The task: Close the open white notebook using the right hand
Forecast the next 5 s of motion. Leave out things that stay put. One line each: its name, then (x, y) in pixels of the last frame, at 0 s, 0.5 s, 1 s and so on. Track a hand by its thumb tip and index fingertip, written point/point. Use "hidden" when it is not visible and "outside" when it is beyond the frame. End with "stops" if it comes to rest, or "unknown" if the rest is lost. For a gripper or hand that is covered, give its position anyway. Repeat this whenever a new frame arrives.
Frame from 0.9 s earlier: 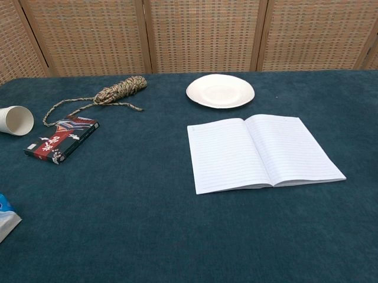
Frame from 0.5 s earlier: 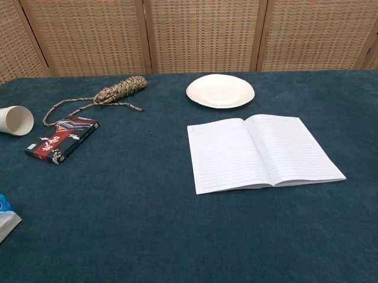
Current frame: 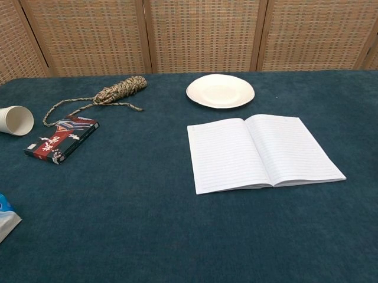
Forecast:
white lined notebook with yellow spine: (260, 153) (260, 153) (260, 153) (260, 153) (260, 153) (260, 153) (260, 153) (260, 153) (260, 153) (260, 153) (264, 143)
right robot hand: outside outside (320, 142)/(296, 73) (271, 157)/(251, 90) (249, 172)/(231, 111) (236, 186)/(218, 127) (234, 191)/(216, 134) (236, 193)/(219, 139) (234, 193)/(216, 139) (234, 191)/(216, 137) (237, 164)/(220, 133)

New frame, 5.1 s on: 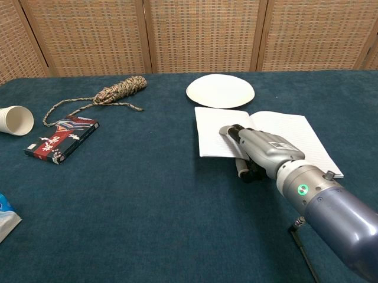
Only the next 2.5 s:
white lined notebook with yellow spine: (265, 141) (270, 136) (280, 133) (286, 129) (291, 125) (298, 129)
right robot hand: (238, 157)/(221, 131) (246, 154)/(233, 122) (258, 145)/(248, 108) (277, 136)/(272, 94) (297, 127)/(297, 85) (322, 131)/(317, 89)

